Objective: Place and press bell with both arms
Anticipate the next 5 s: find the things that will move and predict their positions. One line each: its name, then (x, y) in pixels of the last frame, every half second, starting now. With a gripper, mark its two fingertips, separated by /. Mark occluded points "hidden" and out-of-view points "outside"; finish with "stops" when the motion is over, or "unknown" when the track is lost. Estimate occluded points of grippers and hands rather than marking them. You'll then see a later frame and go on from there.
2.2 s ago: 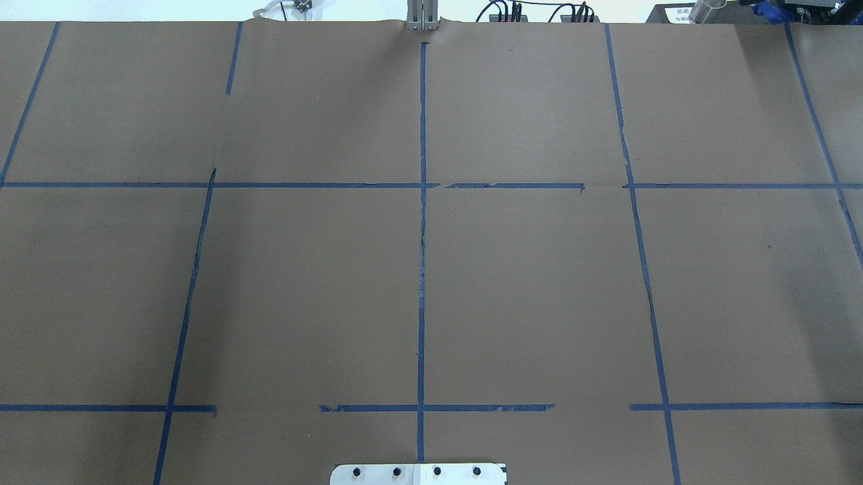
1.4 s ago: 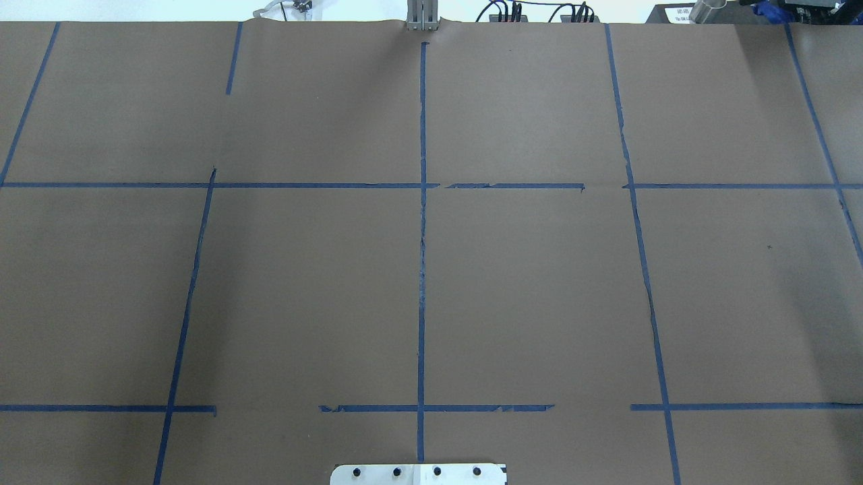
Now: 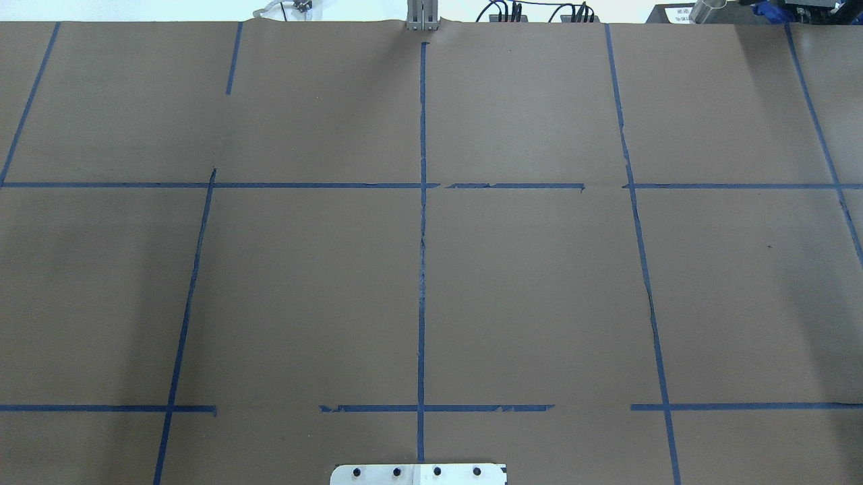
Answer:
blue desk bell: hidden hidden hidden hidden hidden hidden hidden hidden hidden (172, 281) (280, 264)
robot's left gripper: outside outside outside outside outside outside outside outside (1, 333)/(28, 339) (195, 278)/(225, 276) (353, 242)/(387, 236)

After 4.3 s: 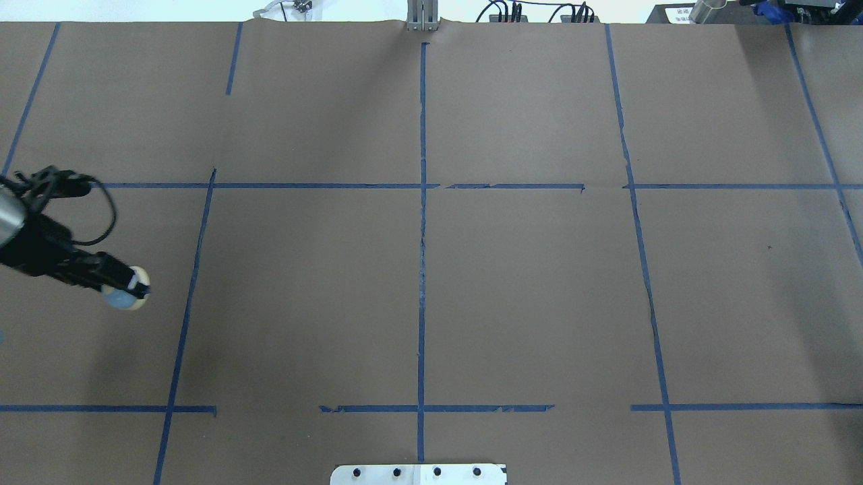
blue desk bell: (127, 288) (235, 271) (343, 253) (426, 238) (425, 230) stops
robot's left gripper: (112, 294)/(139, 296) (294, 256)/(328, 251) (401, 237)/(434, 230) (409, 246)/(442, 239) (403, 235)/(443, 227) (394, 223)/(441, 213) (336, 217)/(386, 205) (239, 219)/(292, 207) (145, 236)/(202, 229) (124, 244)/(182, 238) (118, 247)/(176, 241)
robot's right gripper: outside outside outside outside outside outside (822, 200)/outside (647, 173)/(697, 178) (485, 218)/(533, 223) (425, 215)/(425, 215) (421, 213)/(421, 213)

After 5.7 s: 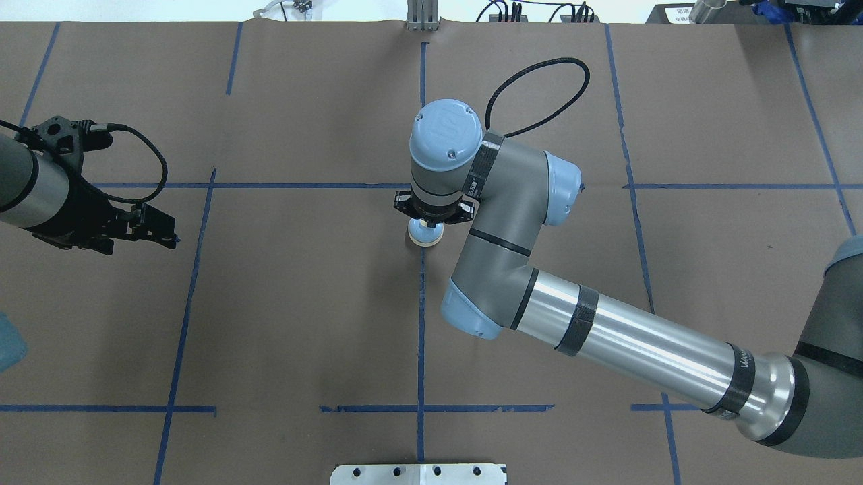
robot's left gripper: (113, 248)/(172, 243) (105, 252)/(165, 246) (103, 252)/(163, 247) (72, 252)/(132, 252) outside/(53, 248) outside outside outside outside outside outside
robot's right gripper: (427, 224)/(427, 224) (426, 226)/(426, 226) (435, 198)/(435, 198) (560, 185)/(560, 186) (734, 181)/(773, 185) outside outside outside outside outside outside

